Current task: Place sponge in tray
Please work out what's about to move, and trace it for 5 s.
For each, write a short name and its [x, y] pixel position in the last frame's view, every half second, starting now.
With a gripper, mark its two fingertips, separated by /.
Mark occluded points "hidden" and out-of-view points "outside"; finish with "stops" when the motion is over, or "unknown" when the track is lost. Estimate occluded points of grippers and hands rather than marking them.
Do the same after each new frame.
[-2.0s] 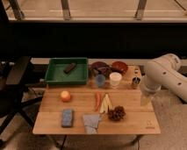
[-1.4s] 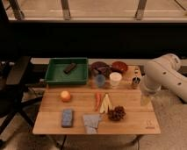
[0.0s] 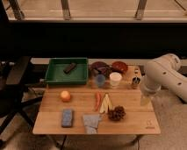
robot's right gripper: [144, 106]/[139, 89] [143, 102]/[136, 85] [128, 102]/[116, 87] [127, 103]/[113, 88] [119, 104]/[106, 91] [107, 105]/[96, 91] [98, 104]/[87, 91] [96, 104]/[85, 92] [89, 105]/[77, 94] [80, 108]/[67, 100] [79, 112]/[65, 104]

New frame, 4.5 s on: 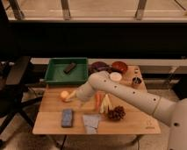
blue-gray sponge: [67, 118] [67, 118] [67, 118] [67, 118] [67, 118] [65, 118] [66, 113] [72, 100] [75, 89] [76, 87] [76, 80]
robot's right gripper: [80, 108]/[67, 100] [79, 112]/[65, 104] [78, 115]/[63, 109] [76, 117]/[61, 112] [75, 120]/[61, 114] [70, 119]/[65, 117] [69, 115]/[68, 114] [76, 101]/[75, 100] [80, 90]/[79, 90] [80, 90]/[80, 89] [83, 82]/[83, 81]

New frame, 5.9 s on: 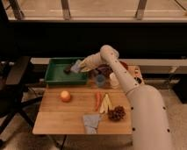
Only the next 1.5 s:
blue-gray sponge: [77, 67] [75, 68] [74, 70] [75, 74]
robot's right gripper: [81, 69]/[80, 68] [79, 71]/[77, 67] [81, 75]/[73, 65] [81, 77]/[71, 65]

